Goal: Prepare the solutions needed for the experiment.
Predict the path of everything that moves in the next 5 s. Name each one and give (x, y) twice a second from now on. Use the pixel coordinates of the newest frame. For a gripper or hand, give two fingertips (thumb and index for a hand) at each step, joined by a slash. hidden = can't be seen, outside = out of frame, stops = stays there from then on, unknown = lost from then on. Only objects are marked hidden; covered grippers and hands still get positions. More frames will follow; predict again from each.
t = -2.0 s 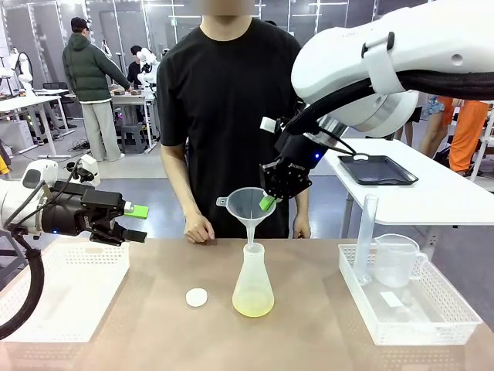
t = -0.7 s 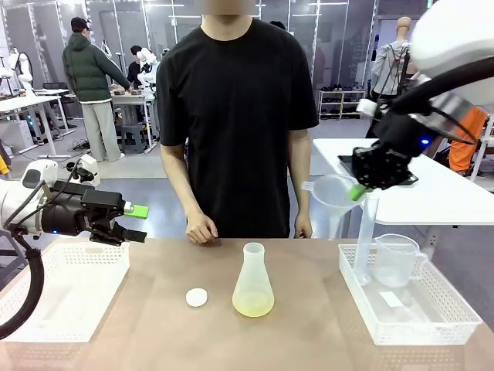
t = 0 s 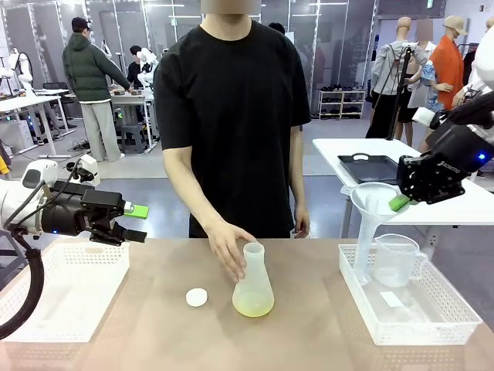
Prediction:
translucent plastic funnel: (373, 210) (389, 223) (421, 252) (426, 277) (412, 293) (402, 307) stops
conical flask with yellow liquid: (253, 283) (239, 276) (232, 263) (235, 253) (238, 243) (242, 236) (242, 240) (239, 237) stops
white screw cap: (197, 297) (197, 297) (197, 297) (197, 297) (197, 297) (197, 297) (218, 223) (231, 203) (234, 202) (232, 199) (230, 202)
hand on the left: (255, 240)/(245, 265) (237, 238)/(237, 261) (228, 226)/(230, 247) (222, 229)/(221, 249) (213, 243)/(202, 265) (208, 269)/(194, 291) (226, 214)/(217, 233) (230, 198)/(226, 209) (230, 179)/(223, 193) (235, 193)/(231, 202) (231, 196)/(228, 212)
hand on the right: (296, 232)/(299, 237) (295, 232)/(298, 237) (294, 234)/(298, 238) (282, 228)/(285, 235) (263, 216)/(262, 229) (250, 207)/(246, 225) (247, 210)/(243, 228) (243, 207)/(238, 223) (244, 204)/(239, 220) (242, 203)/(236, 219) (240, 205)/(243, 224)
robot's right gripper: (393, 209)/(392, 209) (398, 217)/(396, 216) (454, 255)/(452, 254) (447, 271)/(445, 270) (444, 274)/(435, 270) (444, 273)/(427, 264) (445, 274)/(428, 265) (445, 274)/(428, 265) (434, 266)/(418, 257) (371, 222)/(361, 209) (346, 220)/(337, 195)

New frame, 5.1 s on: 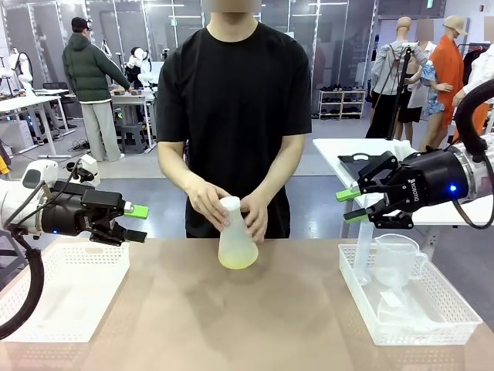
translucent plastic funnel: (403, 308) (403, 308) (403, 308) (403, 308) (403, 308) (403, 308) (403, 308) (403, 308) (403, 308) (398, 298) (365, 218)
conical flask with yellow liquid: (236, 236) (228, 272) (226, 279) stops
white screw cap: (230, 203) (227, 239) (225, 246) stops
white perforated basket: (408, 294) (408, 294) (408, 294) (408, 294) (408, 294) (408, 294) (408, 294) (408, 294) (408, 294) (404, 284) (367, 207)
translucent graduated cylinder: (365, 240) (365, 240) (365, 240) (365, 240) (365, 240) (365, 240) (365, 240) (365, 240) (365, 240) (366, 230) (348, 174)
clear beaker with handle: (398, 260) (398, 260) (398, 260) (398, 260) (398, 260) (398, 260) (398, 260) (398, 260) (398, 260) (398, 254) (372, 191)
hand on the left: (230, 196)/(227, 214) (230, 232)/(222, 251) (221, 218)/(217, 228) (200, 230)/(195, 236) (198, 236)/(192, 241) (200, 237)/(194, 242) (213, 237)/(207, 242) (326, 237)/(327, 247) (423, 292)/(434, 315) (421, 301)/(427, 313) (383, 212)/(386, 221)
hand on the right: (240, 206)/(245, 225) (281, 217)/(285, 224) (283, 224)/(286, 229) (279, 222)/(282, 227) (281, 223)/(283, 228) (284, 225)/(286, 231) (289, 228)/(292, 234) (326, 215)/(333, 220) (352, 220)/(361, 225) (354, 223)/(364, 227) (346, 174)/(356, 180)
robot's left gripper: (148, 215)/(147, 236) (148, 215)/(147, 236) (148, 215)/(147, 236) (148, 215)/(147, 236) (148, 215)/(147, 236) (148, 215)/(147, 236) (148, 215)/(147, 236) (138, 206)/(140, 208) (132, 222)/(136, 206) (134, 221)/(138, 206) (159, 240)/(166, 211)

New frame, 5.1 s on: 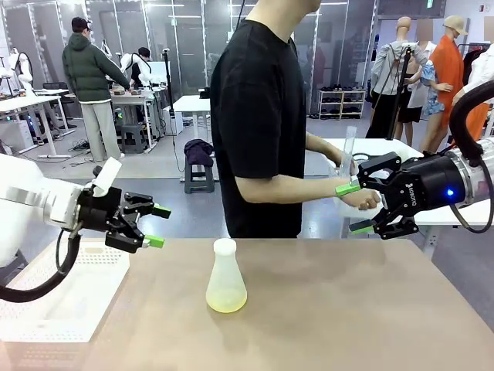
white perforated basket: (360, 192) (367, 167) (378, 162) stops
translucent graduated cylinder: (345, 163) (346, 146) (356, 143) (360, 148) stops
clear beaker with handle: (367, 179) (366, 158) (374, 152) (377, 157) stops
hand on the left: (376, 194)/(377, 202) (373, 164)/(377, 172) (381, 157)/(384, 165) (384, 161)/(387, 170) (378, 173)/(383, 182) (378, 176)/(383, 184) (376, 180)/(382, 188) (376, 184)/(383, 193) (375, 189)/(383, 197) stops
hand on the right: (344, 165)/(354, 171) (346, 144)/(354, 150) (354, 138)/(362, 144) (361, 143)/(369, 150) outside outside outside outside outside outside outside
robot's left gripper: (163, 242)/(170, 214) (163, 240)/(169, 212) (176, 258)/(182, 231) (186, 265)/(192, 240) (197, 266)/(204, 242) (204, 271)/(213, 249) (216, 272)/(225, 251) (224, 273)/(234, 253) (229, 276)/(239, 257) (233, 273)/(240, 260) (235, 270)/(239, 262)

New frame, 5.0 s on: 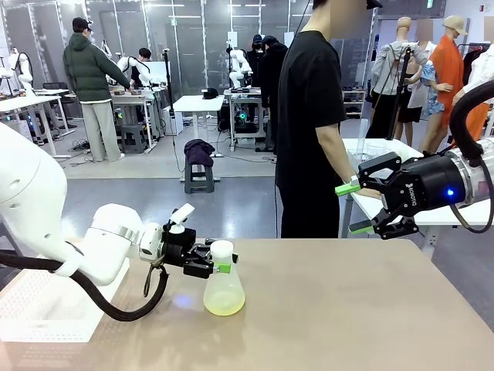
conical flask with yellow liquid: (224, 281) (219, 280) (218, 279) (207, 261) (172, 223) (98, 206) (51, 221) (53, 245) (58, 262) (63, 279) (66, 282)
white screw cap: (222, 248) (219, 246) (219, 245) (209, 228) (172, 190) (94, 172) (43, 188) (41, 211) (47, 229) (53, 246) (56, 250)
robot's left gripper: (235, 270)/(239, 262) (239, 264)/(240, 262) (238, 264)/(241, 260) (228, 248)/(231, 243) (195, 212)/(199, 207) (121, 189)/(124, 183) (68, 201)/(70, 195) (68, 225)/(70, 219) (73, 243)/(75, 238) (78, 261)/(81, 255) (79, 262)/(81, 256)

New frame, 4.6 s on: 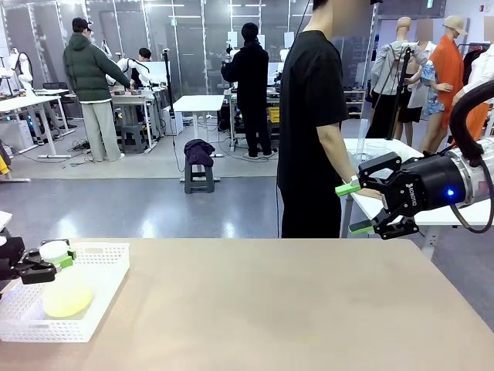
robot's left gripper: (79, 262)/(81, 256) (78, 263)/(82, 255) (73, 271)/(81, 251) (69, 273)/(79, 250) (70, 273)/(79, 250) (68, 273)/(78, 250) (36, 273)/(46, 248) (15, 242)/(28, 222) (41, 200)/(60, 208) (54, 178)/(73, 209) (58, 178)/(76, 210)

